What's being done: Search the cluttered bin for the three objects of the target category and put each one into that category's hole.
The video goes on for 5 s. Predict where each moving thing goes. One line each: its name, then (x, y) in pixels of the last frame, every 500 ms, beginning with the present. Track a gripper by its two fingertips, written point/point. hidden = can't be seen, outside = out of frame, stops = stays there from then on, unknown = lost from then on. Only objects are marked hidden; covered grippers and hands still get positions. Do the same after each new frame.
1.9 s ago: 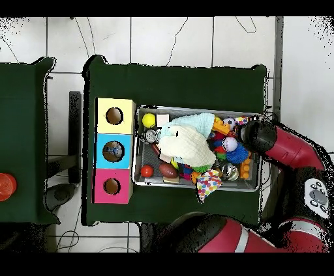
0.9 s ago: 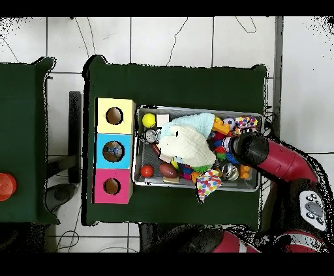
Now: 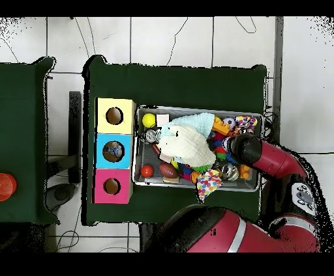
polka-dot cloth: (245, 125) (245, 125) (245, 125) (245, 125) (245, 125) (245, 125) (245, 126) (240, 126) (229, 128) (204, 142) (182, 156)
cream cloth: (187, 146) (187, 146) (187, 146) (187, 146) (187, 146) (187, 146) (187, 146) (187, 146) (186, 146) (181, 147) (175, 149)
gripper: (249, 134)/(251, 144) (250, 131)/(252, 140) (252, 127)/(254, 137) (253, 125)/(255, 134) (254, 123)/(256, 132) (252, 129)/(252, 129) (250, 129)/(250, 129) (239, 134)/(239, 134) (229, 137)/(229, 137) (205, 149)/(205, 149) (175, 172)/(175, 172)

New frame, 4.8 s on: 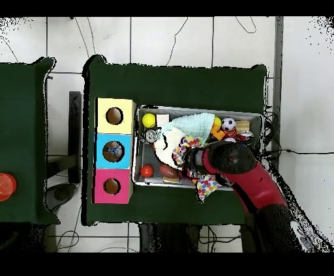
polka-dot cloth: (187, 151) (176, 164) (179, 170) (190, 172) (195, 170) (195, 171) (195, 172) (196, 174) stops
polka-dot cloth: (208, 184) (208, 184) (208, 184) (214, 184) (224, 185) (228, 185) (231, 185) (234, 184) (238, 182) (241, 181) (241, 180)
cream cloth: (177, 148) (174, 151) (174, 152) (175, 155) (176, 156) stops
gripper: (181, 165)/(181, 165) (169, 183)/(169, 183) (179, 184)/(179, 184) (203, 179)/(203, 179) (209, 177)/(209, 179) (212, 177)/(212, 179) (212, 176)/(213, 179) (215, 176)/(216, 180) (221, 172)/(222, 179) (226, 170)/(227, 180) (224, 173)/(226, 184)

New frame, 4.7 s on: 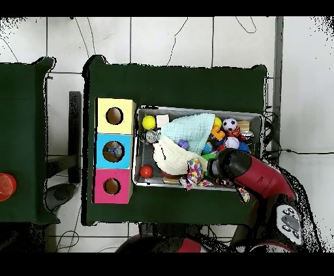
gripper: (226, 170)/(227, 180) (226, 171)/(227, 182) (237, 155)/(239, 165) (245, 142)/(249, 151) (240, 133)/(247, 140) (237, 129)/(244, 136) (239, 133)/(247, 139) (242, 136)/(251, 141) (240, 139)/(249, 144) (234, 143)/(243, 147) (228, 144)/(237, 149)

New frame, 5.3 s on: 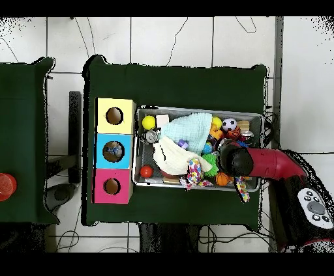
light blue cloth: (189, 131) (188, 131) (186, 131) (183, 131) (180, 130) (185, 129) (188, 129) stops
orange toy block: (215, 132) (212, 131) (208, 128) (201, 126) (194, 124) (206, 120) hidden (210, 121) stops
gripper: (224, 142)/(233, 146) (223, 138)/(232, 143) (219, 137)/(227, 143) (210, 137)/(219, 143) (203, 132)/(211, 139) (200, 132)/(207, 138) (207, 134)/(214, 140) (218, 140)/(226, 147) (227, 141)/(235, 148) (220, 140)/(227, 146) (219, 138)/(226, 145)

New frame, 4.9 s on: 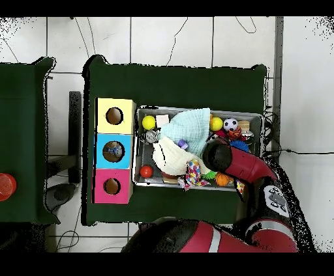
gripper: (219, 139)/(226, 145) (220, 137)/(227, 144) (217, 132)/(223, 139) (211, 126)/(217, 133) (208, 127)/(214, 135) (199, 132)/(205, 139) (201, 135)/(207, 142) (205, 139)/(207, 141) (207, 141)/(207, 141) (207, 142)/(207, 142) (204, 154)/(204, 154)

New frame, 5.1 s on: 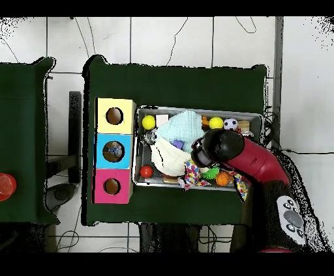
gripper: (204, 156)/(204, 156) (215, 154)/(215, 154) (225, 148)/(225, 148) (217, 149)/(217, 149) (217, 144)/(222, 152) (219, 144)/(224, 152) (217, 139)/(222, 147) (217, 136)/(222, 145) (216, 127)/(220, 136) (217, 121)/(219, 131) (207, 125)/(209, 134)

